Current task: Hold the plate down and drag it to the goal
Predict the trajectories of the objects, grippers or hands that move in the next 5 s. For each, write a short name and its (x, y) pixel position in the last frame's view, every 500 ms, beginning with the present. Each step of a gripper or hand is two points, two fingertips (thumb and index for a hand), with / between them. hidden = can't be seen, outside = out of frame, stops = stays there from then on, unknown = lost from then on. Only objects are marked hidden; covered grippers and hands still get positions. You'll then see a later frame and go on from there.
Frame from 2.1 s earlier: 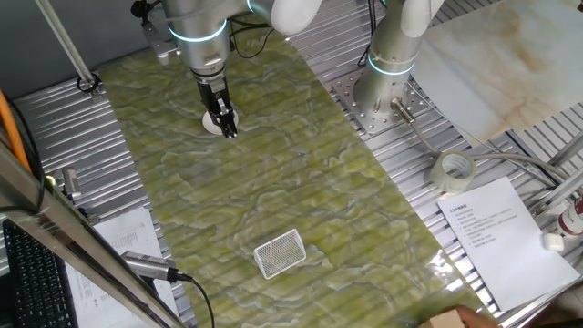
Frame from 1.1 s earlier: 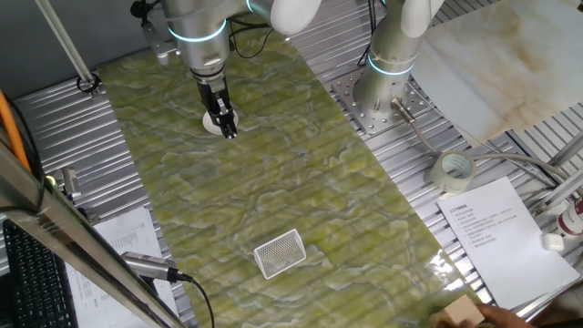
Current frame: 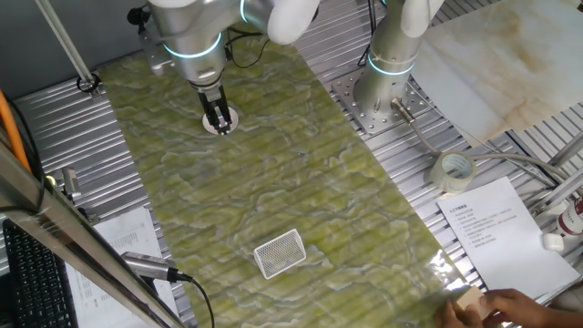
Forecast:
hand on the right: (481, 301)/(479, 294) (480, 301)/(481, 293) (479, 301)/(483, 291) (480, 301)/(482, 289) (482, 301)/(482, 289) (483, 301)/(482, 290) (484, 301)/(483, 293) (485, 307)/(486, 298) (484, 308)/(488, 301) (483, 307)/(489, 301) (488, 311)/(478, 292)
gripper: (223, 133)/(218, 121) (220, 132)/(219, 132) (222, 137)/(222, 137) (220, 129)/(220, 129) stops

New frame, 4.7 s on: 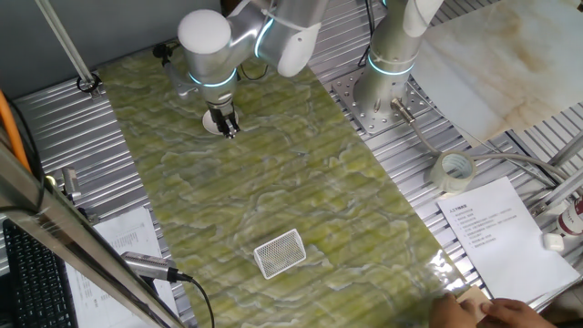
small white plate: (220, 120) (220, 120) (219, 120) (218, 120) (218, 120) (216, 121) (215, 121) (214, 122) (213, 124) (213, 129) (213, 131)
wooden block: (466, 310) (468, 308) (468, 308) (470, 250) (469, 219) stops
hand on the right: (483, 307)/(488, 301) (491, 313)/(471, 285) (485, 322)/(464, 282) (474, 263)/(467, 231) (473, 236)/(477, 202) (465, 273)/(466, 251) (458, 304)/(455, 279) (453, 311)/(454, 277) (453, 302)/(456, 276) (455, 296)/(457, 276) (455, 296)/(457, 275)
gripper: (226, 134)/(223, 128) (227, 134)/(224, 128) (226, 133)/(223, 128) (224, 130)/(224, 129) (224, 130)/(223, 130) (223, 131)/(222, 130) (219, 131)/(219, 130) (219, 130)/(218, 130) (218, 134)/(218, 133) (218, 138)/(218, 137) (218, 141)/(218, 140)

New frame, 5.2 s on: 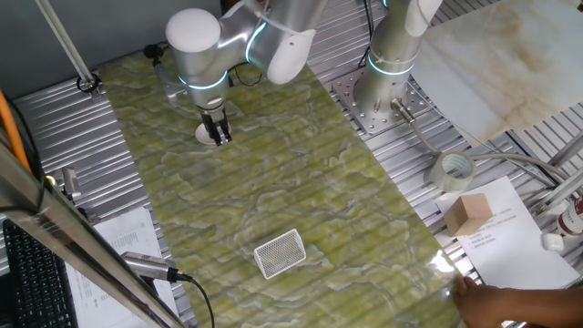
small white plate: (213, 131) (212, 132) (212, 136) (214, 145) (219, 155) (219, 156) (219, 158) (221, 166) (223, 174) (225, 181) (225, 181)
hand on the right: (455, 296)/(457, 275) (456, 297)/(457, 275) (456, 298)/(457, 275) (456, 298)/(457, 275) (456, 298)/(457, 275) (456, 298)/(457, 275) (456, 298)/(457, 275) (456, 298)/(457, 275) (456, 297)/(457, 276) (455, 295)/(455, 275) (449, 286)/(451, 270)
gripper: (218, 141)/(218, 140) (218, 141)/(218, 140) (219, 142)/(218, 141) (220, 151)/(220, 150) (226, 164)/(225, 164) (227, 167)/(227, 167) (227, 167)/(227, 166) (228, 173)/(227, 173) (232, 184)/(231, 183) (234, 193)/(234, 192) (235, 192)/(234, 192)

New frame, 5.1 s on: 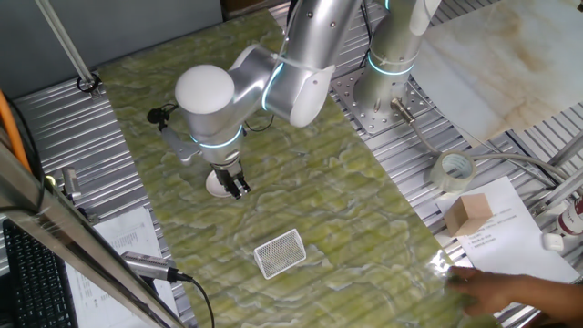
small white plate: (225, 181) (226, 189) (234, 205) (236, 209) (236, 209) (236, 213) (239, 220) (241, 223) (243, 223) (246, 221) (252, 220)
gripper: (235, 192)/(234, 192) (236, 201)/(236, 200) (244, 217)/(243, 216) (245, 220)/(245, 220) (245, 221)/(245, 220) (246, 224)/(246, 223) (249, 232)/(248, 231) (253, 236)/(253, 235) (254, 235)/(253, 234) (256, 234)/(255, 233) (266, 231)/(266, 230)

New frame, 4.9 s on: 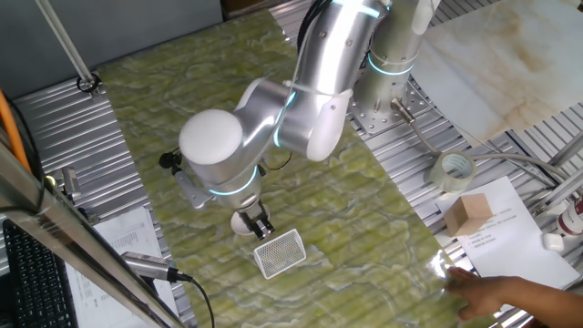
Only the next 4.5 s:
small white plate: (250, 219) (261, 224) (263, 226) (264, 229) stops
hand on the right: (445, 287)/(449, 269) (445, 287)/(449, 269) (447, 296)/(447, 270) (447, 299)/(446, 271) (448, 300)/(446, 271) (447, 289)/(443, 271) (422, 295)/(413, 281) (410, 309)/(404, 292) (418, 319)/(401, 269) (419, 326)/(412, 321)
gripper: (264, 229)/(263, 229) (274, 237)/(273, 236) (274, 238)/(274, 237) (274, 235)/(273, 235) (274, 233)/(269, 228) (264, 219)/(261, 215) (247, 207)/(247, 207) (239, 206)/(239, 206) (239, 205)/(239, 205) (222, 185)/(222, 185)

